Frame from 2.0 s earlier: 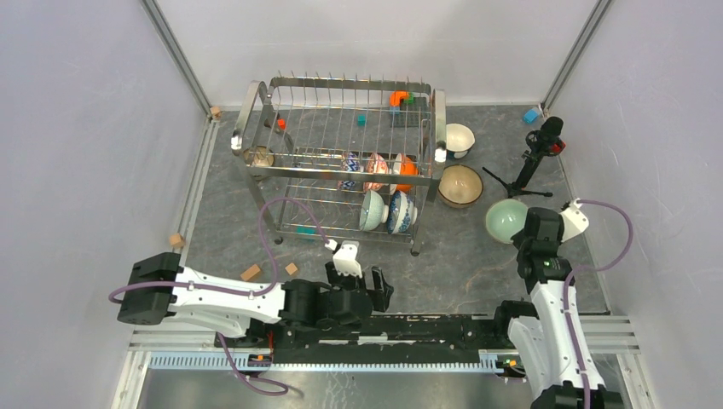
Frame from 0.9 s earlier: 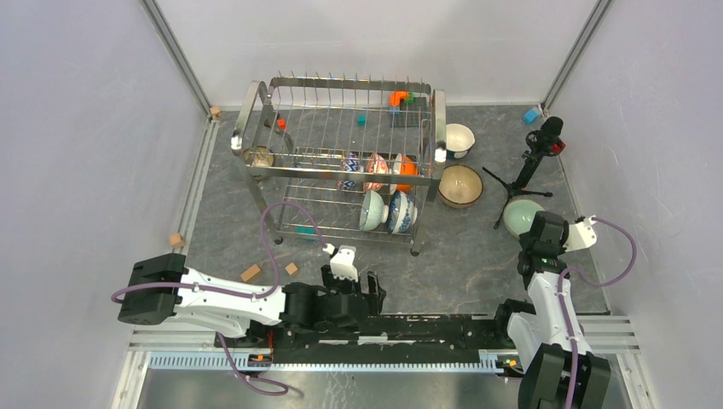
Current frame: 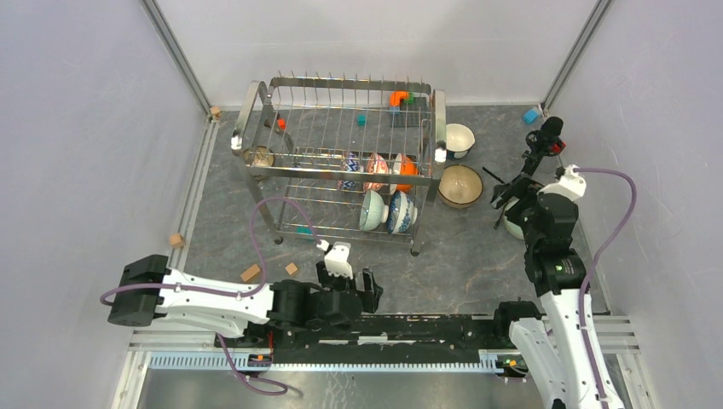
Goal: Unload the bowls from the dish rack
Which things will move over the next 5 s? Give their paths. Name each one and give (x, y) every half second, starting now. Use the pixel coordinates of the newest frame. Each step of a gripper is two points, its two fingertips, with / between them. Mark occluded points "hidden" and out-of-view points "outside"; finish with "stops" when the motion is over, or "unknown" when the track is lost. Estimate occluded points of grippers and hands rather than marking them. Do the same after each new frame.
robot's left gripper: (351, 282)/(380, 288) (339, 248)/(368, 255) (349, 224)/(377, 234) (351, 210)/(378, 216) (363, 208)/(382, 214) (369, 211)/(379, 214) (375, 214)/(379, 216) (374, 213)/(378, 215) (372, 214)/(375, 215) (368, 206)/(368, 206) (367, 207)/(367, 207)
robot's right gripper: (499, 186)/(525, 200) (446, 227)/(464, 227) (435, 238)/(449, 231) (434, 241)/(445, 229) stops

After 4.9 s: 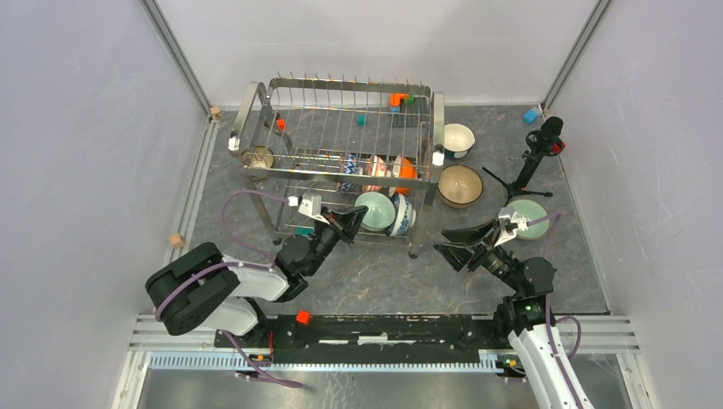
pale green bowl: (375, 211) (374, 210) (374, 210) (374, 210) (374, 210) (374, 211) (374, 211) (370, 208) (364, 215) (356, 241) (348, 272)
robot's left gripper: (367, 206)/(367, 206) (358, 215)/(368, 217) (356, 229)/(375, 228) (341, 232)/(368, 214) (338, 227)/(361, 211) (349, 223)/(362, 214) (356, 220)/(356, 220) (353, 219)/(353, 219) (348, 218)/(348, 218) (343, 241)/(343, 241) (332, 270)/(332, 270)
robot's right gripper: (434, 242)/(441, 231) (433, 243)/(441, 232) (433, 244)/(441, 233) (434, 243)/(442, 233) (434, 244)/(442, 233) (434, 244)/(442, 233) (433, 244)/(442, 234) (433, 244)/(442, 234) (433, 246)/(443, 236) (433, 247)/(445, 238) (440, 235)/(457, 228)

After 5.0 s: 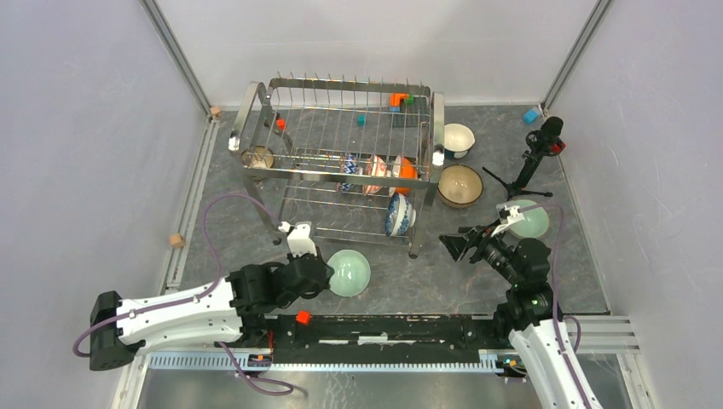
pale green bowl: (348, 272) (371, 280) (389, 282) (391, 277) (384, 275) (381, 270) (377, 261) (377, 263) (375, 267) (376, 272) (379, 277)
robot's left gripper: (332, 270)/(332, 270) (348, 287)/(348, 287) (375, 275)/(375, 275) (376, 271)/(376, 271) (367, 272)/(367, 272) (363, 266)/(363, 266) (360, 259)/(360, 259) (363, 259)/(363, 259) (361, 260)/(361, 260) (362, 269)/(362, 269) (364, 276)/(364, 276)
robot's right gripper: (440, 235)/(457, 229) (444, 252)/(461, 248) (439, 267)/(455, 263) (425, 264)/(437, 257) (415, 252)/(425, 247) (410, 238)/(420, 234) (405, 223)/(420, 218) (420, 245)/(439, 238) (408, 281)/(425, 269) (401, 277)/(418, 268) (396, 274)/(414, 267)

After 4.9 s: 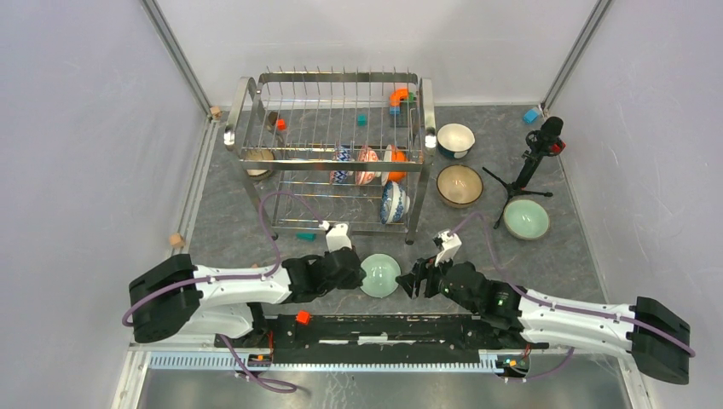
pale green bowl: (378, 276) (381, 280) (396, 279) (415, 268) (434, 257) (484, 218) (521, 206) (521, 214) stops
robot's left gripper: (364, 273)/(364, 273) (365, 278)/(365, 278) (382, 274)/(382, 274) (377, 275)/(385, 276) (355, 270)/(383, 275) (341, 271)/(366, 273) (346, 272)/(371, 274) (346, 275)/(370, 278) stops
robot's right gripper: (397, 277)/(415, 269) (390, 274)/(408, 266) (400, 276)/(410, 271) (408, 272)/(410, 271) (445, 250)/(448, 249) (498, 212)/(501, 213) (533, 218)/(536, 221) (534, 222)/(536, 224) stops

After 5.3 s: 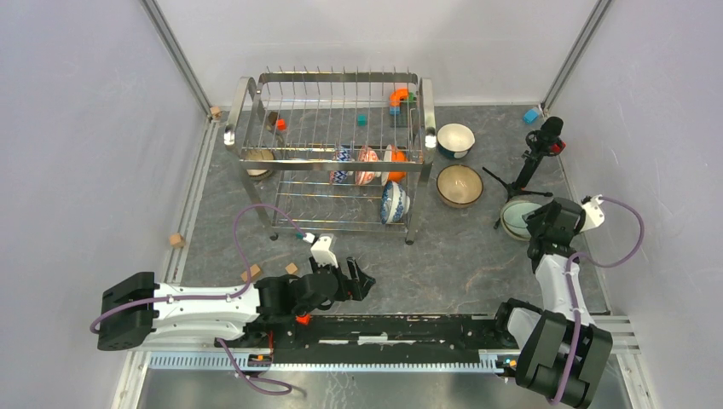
robot's left gripper: (348, 277)/(373, 279) (349, 279)/(373, 281) (349, 279)/(373, 282) (349, 279)/(373, 282) (348, 280)/(373, 282) (346, 278)/(371, 280) (333, 266)/(360, 267) (320, 247)/(350, 250) (351, 228)/(382, 239) (370, 211)/(398, 222) (374, 208)/(397, 216)
robot's right gripper: (534, 213)/(544, 228) (536, 216)/(546, 231) (539, 216)/(551, 232) (545, 221)/(551, 229) (543, 220)/(551, 230) (533, 178)/(550, 193) (467, 180)/(486, 182) (439, 239)/(456, 238) (430, 240)/(449, 237) (430, 237)/(448, 233) (429, 233)/(444, 228)

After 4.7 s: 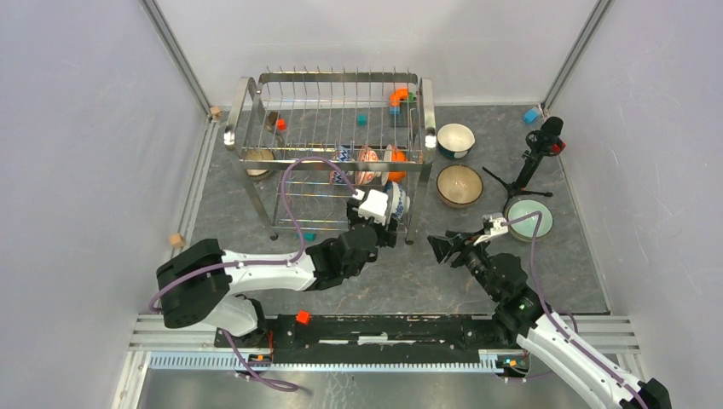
robot's left gripper: (372, 208)/(397, 217) (378, 211)/(400, 219) (385, 211)/(400, 217) (390, 211)/(400, 215) (394, 211)/(400, 214) (400, 208)/(400, 208) (398, 210)/(398, 210) (396, 212)/(396, 212) (395, 209)/(395, 209) (394, 208)/(394, 208) (397, 202)/(397, 202)
robot's right gripper: (429, 236)/(445, 232) (429, 232)/(444, 227) (430, 232)/(444, 226) (431, 232)/(445, 226) (431, 233)/(445, 227) (431, 233)/(445, 227) (431, 234)/(445, 228) (423, 239)/(439, 228) (420, 236)/(437, 219) (409, 233)/(425, 218) (408, 211)/(421, 203)

